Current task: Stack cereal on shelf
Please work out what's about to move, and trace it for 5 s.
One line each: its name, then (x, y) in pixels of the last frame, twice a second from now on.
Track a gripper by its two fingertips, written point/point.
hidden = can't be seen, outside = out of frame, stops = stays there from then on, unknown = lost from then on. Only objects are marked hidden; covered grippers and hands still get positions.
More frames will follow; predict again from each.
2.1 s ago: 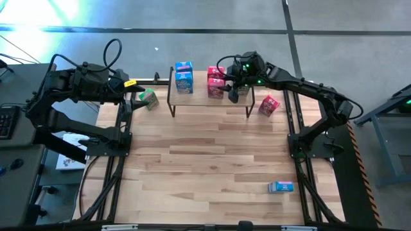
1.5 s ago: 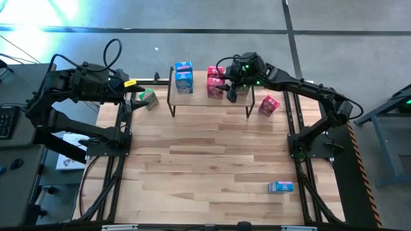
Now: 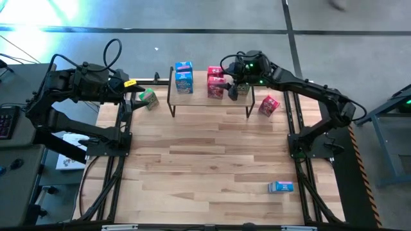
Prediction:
robot's right gripper: (217, 84)/(219, 74) (222, 89)/(225, 78) (221, 99)/(227, 90) (218, 98)/(225, 90) (217, 98)/(223, 89) (223, 99)/(230, 90) (249, 99)/(257, 92) (268, 100)/(277, 92) (270, 100)/(278, 92) (267, 105)/(275, 99) (268, 105)/(277, 98)

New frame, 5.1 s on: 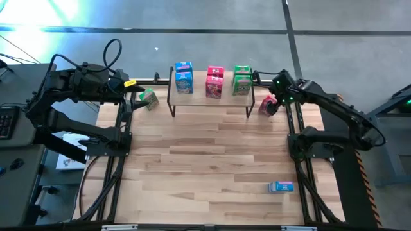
pink cereal box: (269, 106) (269, 106) (269, 106) (269, 106) (270, 109) (269, 113) (254, 114) (238, 114) (224, 110) (216, 100) (214, 96)
robot's right gripper: (268, 106)/(277, 99) (268, 107)/(277, 100) (268, 108)/(276, 101) (270, 107)/(275, 103) (271, 107)/(275, 104) (275, 115)/(279, 112) (264, 125)/(267, 122) (246, 121)/(249, 116) (229, 110)/(230, 104) (220, 100)/(221, 94) (219, 95)/(220, 89)

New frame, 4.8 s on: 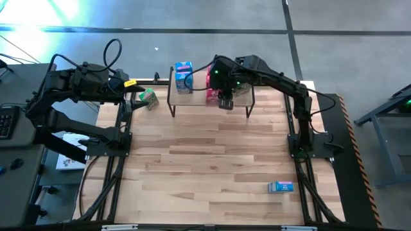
robot's right gripper: (219, 96)/(220, 90) (219, 94)/(220, 88) (219, 93)/(219, 87) (218, 93)/(219, 86) (217, 92)/(218, 85) (217, 92)/(218, 85) (218, 92)/(219, 82) (219, 90)/(220, 80) (231, 89)/(234, 78) (239, 93)/(242, 84) (238, 98)/(241, 88)

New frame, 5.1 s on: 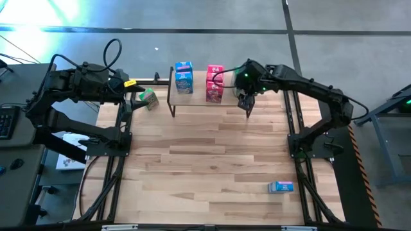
blue cereal box: (281, 187) (281, 187) (281, 187) (281, 187) (281, 187) (281, 187) (281, 187) (281, 187) (280, 187) (279, 185) (274, 181)
robot's right gripper: (238, 97)/(241, 88) (235, 94)/(239, 85) (232, 97)/(236, 88) (238, 114)/(242, 105) (250, 132)/(255, 123) (262, 153)/(265, 142) (275, 172)/(276, 160) (284, 189)/(285, 175) (285, 192)/(286, 178) (284, 189)/(286, 179) (280, 185)/(282, 178)

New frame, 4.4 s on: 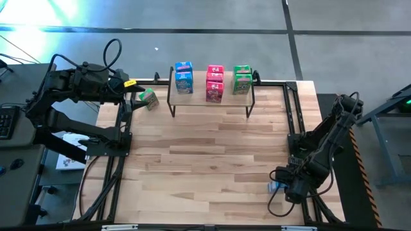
blue cereal box: (280, 186) (275, 182) (270, 178) (249, 163) (233, 145) (225, 140) (219, 139) stops
robot's right gripper: (285, 190)/(286, 179) (281, 186)/(283, 179) (273, 181)/(275, 175) (256, 165)/(258, 159) (238, 147)/(240, 141) (224, 139)/(226, 133) (220, 140)/(222, 134) (218, 141)/(221, 134) (217, 143)/(221, 134) (217, 130)/(221, 119) (236, 120)/(239, 109)

